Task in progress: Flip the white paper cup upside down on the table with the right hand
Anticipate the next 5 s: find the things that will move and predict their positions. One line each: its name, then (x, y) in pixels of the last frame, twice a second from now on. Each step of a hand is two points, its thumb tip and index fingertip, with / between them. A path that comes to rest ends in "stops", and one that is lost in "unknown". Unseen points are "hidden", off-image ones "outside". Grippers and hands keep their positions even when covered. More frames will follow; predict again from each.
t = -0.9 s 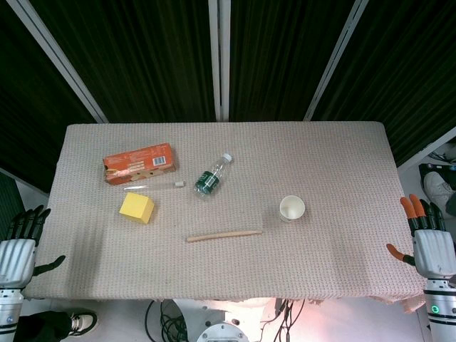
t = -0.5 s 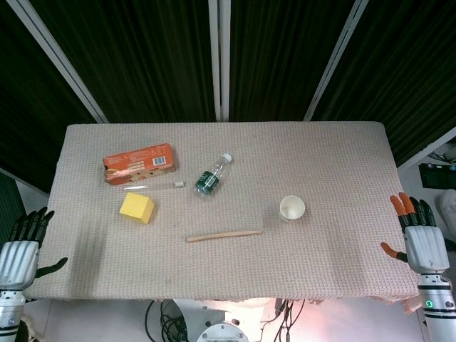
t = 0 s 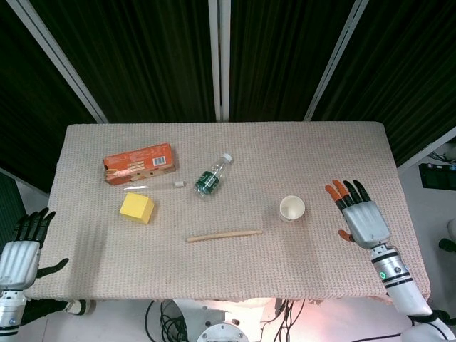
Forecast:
right robot hand: (339, 232)/(327, 187) (304, 224)/(282, 184) (296, 226)/(273, 187) (294, 223)/(276, 196) (291, 222)/(280, 199) (291, 218)/(289, 197) (299, 219)/(299, 199) (302, 222)/(301, 177) (302, 224)/(288, 182) (289, 231)/(267, 194) (290, 227)/(269, 198)

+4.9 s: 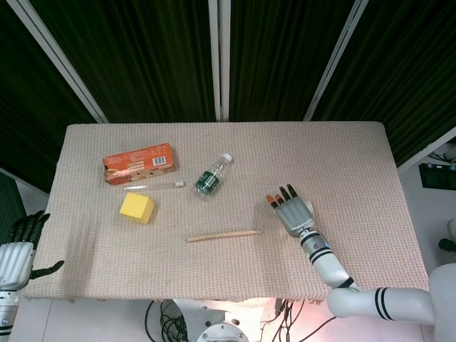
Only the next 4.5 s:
white paper cup: (298, 212) (298, 212) (297, 211) (292, 205) (289, 196) (291, 195) (289, 205) (288, 211) stops
right robot hand: (290, 228)/(268, 197) (289, 224)/(272, 202) (287, 222)/(273, 203) (282, 217)/(273, 197) (278, 205)/(280, 191) (288, 197)/(292, 187) (285, 211)/(285, 191) (291, 220)/(293, 186) (330, 228)/(342, 183) (369, 237)/(386, 194)

